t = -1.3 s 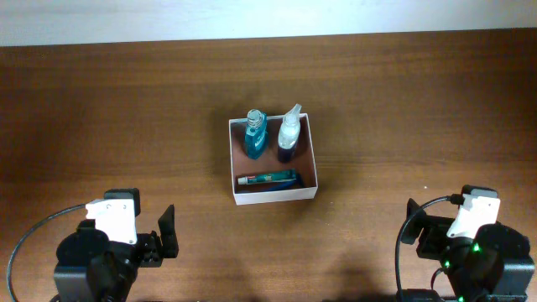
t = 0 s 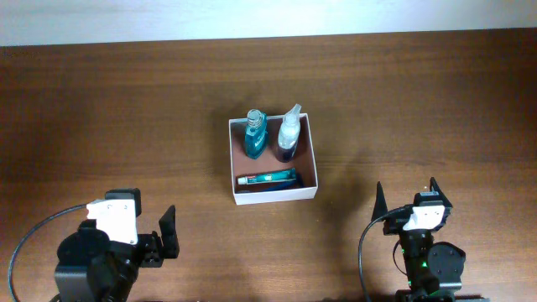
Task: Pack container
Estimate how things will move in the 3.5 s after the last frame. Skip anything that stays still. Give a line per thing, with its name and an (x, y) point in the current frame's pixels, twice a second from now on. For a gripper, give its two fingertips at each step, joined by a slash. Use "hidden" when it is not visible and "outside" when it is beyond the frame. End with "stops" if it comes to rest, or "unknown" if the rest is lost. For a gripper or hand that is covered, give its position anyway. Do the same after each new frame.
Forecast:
robot's left gripper: (120, 210)/(172, 209) (120, 210)/(172, 209) (129, 196)/(177, 195) (137, 189)/(183, 190) stops

